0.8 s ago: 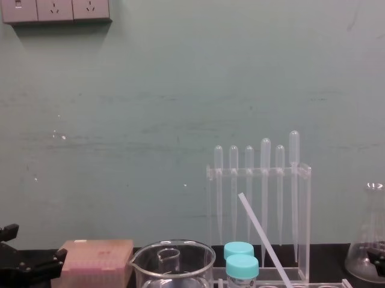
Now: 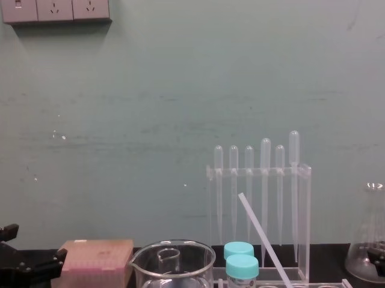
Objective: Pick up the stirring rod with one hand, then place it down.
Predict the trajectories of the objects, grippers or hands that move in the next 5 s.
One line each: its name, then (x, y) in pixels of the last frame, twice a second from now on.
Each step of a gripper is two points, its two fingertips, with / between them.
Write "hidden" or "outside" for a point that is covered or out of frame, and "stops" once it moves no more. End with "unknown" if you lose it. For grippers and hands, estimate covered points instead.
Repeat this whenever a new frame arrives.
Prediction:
white stirring rod: (280, 268) (280, 268) (280, 268) (280, 268) (280, 268) (280, 268) (280, 268) (280, 268) (283, 243) (286, 211) (296, 153)
right black gripper: (371, 254)/(384, 229) (364, 245)/(384, 222) (357, 236)/(384, 215) (289, 221)/(320, 202) (230, 214)/(264, 197) (223, 229)/(257, 211) (225, 229)/(252, 215) (234, 225)/(246, 218) (246, 196)/(254, 191) (259, 160)/(267, 156) (278, 98)/(284, 95)

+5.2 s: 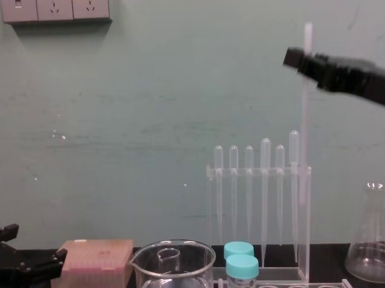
white stirring rod: (305, 113) (318, 103) (319, 108) (322, 112) (323, 114) (320, 115) (313, 127) (311, 187) (298, 216) (297, 249) (300, 261)
right black gripper: (288, 58)/(294, 55) (299, 46)/(306, 44) (300, 52)/(306, 49) (302, 56)/(309, 53) (303, 56)/(310, 54) (300, 58)/(307, 56) (294, 68)/(300, 65) (288, 129)/(295, 125) (276, 160)/(282, 156) (275, 194)/(281, 190) (276, 208)/(283, 204)

